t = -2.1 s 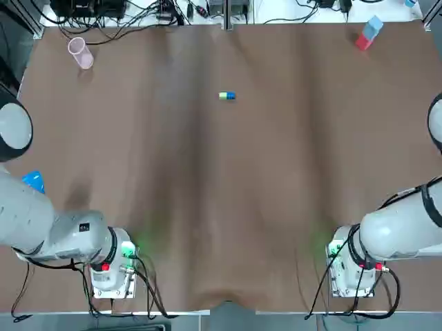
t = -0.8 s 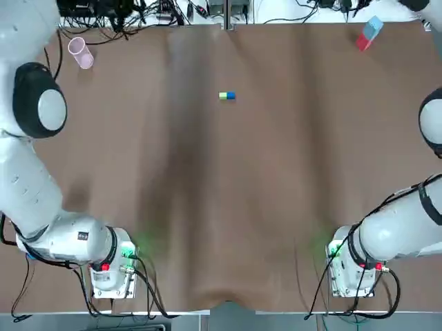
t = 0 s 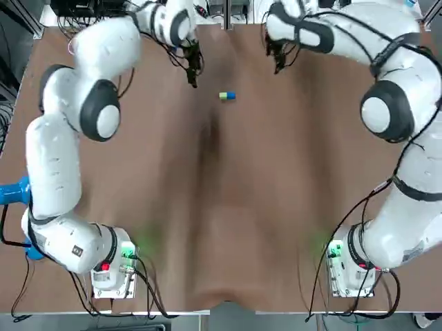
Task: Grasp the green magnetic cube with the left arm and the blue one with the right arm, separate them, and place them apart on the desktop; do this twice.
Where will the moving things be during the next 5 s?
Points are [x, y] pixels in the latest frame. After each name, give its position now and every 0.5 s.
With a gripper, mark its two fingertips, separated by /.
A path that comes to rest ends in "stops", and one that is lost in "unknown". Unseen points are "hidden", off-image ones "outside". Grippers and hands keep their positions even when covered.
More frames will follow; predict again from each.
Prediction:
left gripper: [195, 88]/[197, 74] [206, 87]/[207, 74] [215, 92]/[215, 81] [216, 97]/[217, 86] [217, 101]/[218, 90] [217, 100]/[218, 90] [219, 101]/[219, 91] [220, 102]/[221, 93] [220, 99]/[221, 94] [219, 98]/[220, 93] [202, 88]/[203, 83]
right gripper: [276, 74]/[276, 62] [239, 96]/[239, 85] [229, 105]/[230, 93] [227, 105]/[228, 93] [225, 105]/[226, 93] [225, 102]/[226, 93] stops

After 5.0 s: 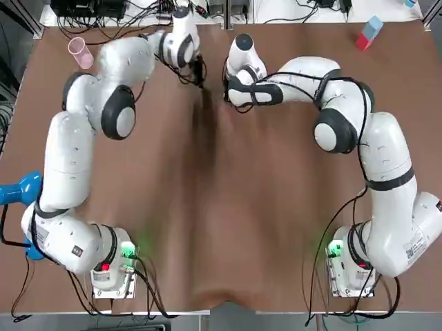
left gripper: [202, 88]/[203, 83] [197, 56]/[198, 51] [198, 48]/[198, 42] [202, 62]/[202, 53] [206, 76]/[207, 65] [213, 87]/[213, 76] [219, 99]/[220, 88] [222, 101]/[222, 91] [223, 101]/[224, 92] stops

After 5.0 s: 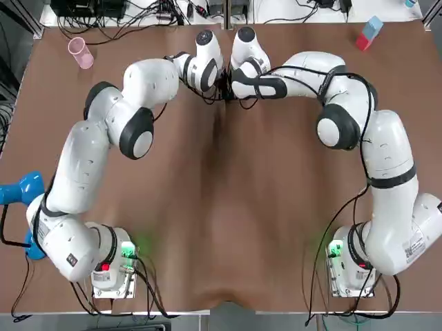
light green magnetic cube: hidden hidden hidden [190, 113] [182, 156] [179, 190] [175, 224] [175, 230] stops
left gripper: [225, 99]/[226, 94] [222, 94]/[223, 90] [208, 93]/[209, 88] [187, 116]/[190, 110] [180, 157]/[183, 151] [181, 182]/[184, 172] [182, 206]/[185, 194] [190, 150]/[192, 137] [201, 101]/[202, 88] [216, 96]/[217, 85] [222, 103]/[223, 92]
right gripper: [231, 99]/[231, 94] [231, 99]/[231, 94] [231, 100]/[231, 94] [231, 102]/[231, 95] [232, 106]/[232, 94] [233, 107]/[233, 94] [235, 107]/[235, 94] [235, 107]/[235, 94] [235, 106]/[235, 94] [240, 101]/[240, 90] [247, 102]/[247, 90]

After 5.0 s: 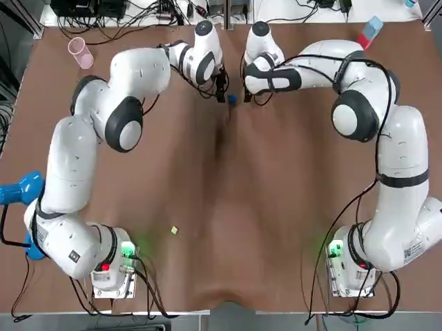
blue magnetic cube: [234, 99] [234, 99] [234, 99] [234, 99] [234, 94] [234, 82] [235, 83] hidden hidden hidden hidden
left gripper: [222, 103]/[223, 92] [224, 105]/[226, 94] [228, 107]/[229, 96] [229, 104]/[230, 96] [229, 98]/[230, 93] [230, 86]/[231, 81] stops
right gripper: [247, 102]/[247, 90] [248, 102]/[248, 90] [248, 102]/[248, 90] [248, 102]/[248, 90] [246, 103]/[246, 91] [242, 105]/[242, 93] [240, 99]/[240, 87] [238, 94]/[238, 84] [237, 91]/[237, 82] [235, 88]/[235, 81] [236, 87]/[236, 81]

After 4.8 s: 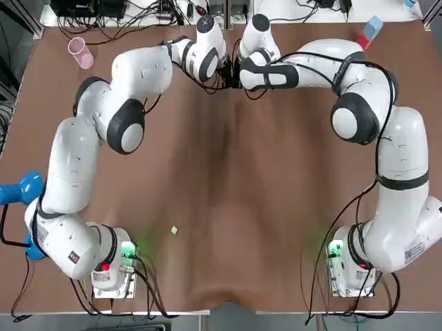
blue magnetic cube: hidden hidden hidden hidden [298, 88] [318, 94] [306, 119] [281, 147] [277, 174] [275, 184] [274, 190]
left gripper: [231, 87]/[231, 81] [230, 87]/[231, 81] [227, 84]/[227, 79] [235, 94]/[236, 88] [243, 103]/[244, 98] [247, 117]/[248, 103] [221, 82]/[222, 70] [174, 48]/[175, 36] outside outside outside
right gripper: [235, 87]/[235, 81] [237, 86]/[237, 81] [245, 87]/[245, 81] [271, 89]/[271, 83] [297, 90]/[297, 85] [318, 97]/[318, 91] [306, 122]/[305, 116] [280, 150]/[279, 145] [275, 176]/[274, 171] [270, 177]/[269, 169] [264, 171]/[263, 161]

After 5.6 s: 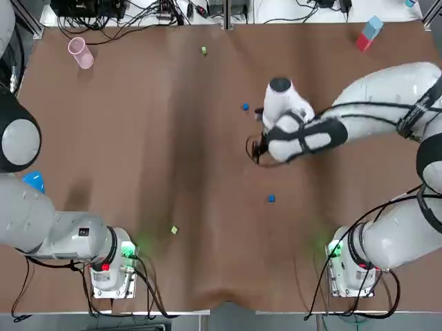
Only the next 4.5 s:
right gripper: [257, 163]/[256, 152] [250, 125]/[249, 113] [245, 103]/[244, 92] [242, 107]/[241, 95] [244, 109]/[244, 98] [245, 110]/[244, 103] [246, 109]/[245, 103] [251, 78]/[249, 73] [257, 62]/[255, 58] [264, 58]/[262, 54]

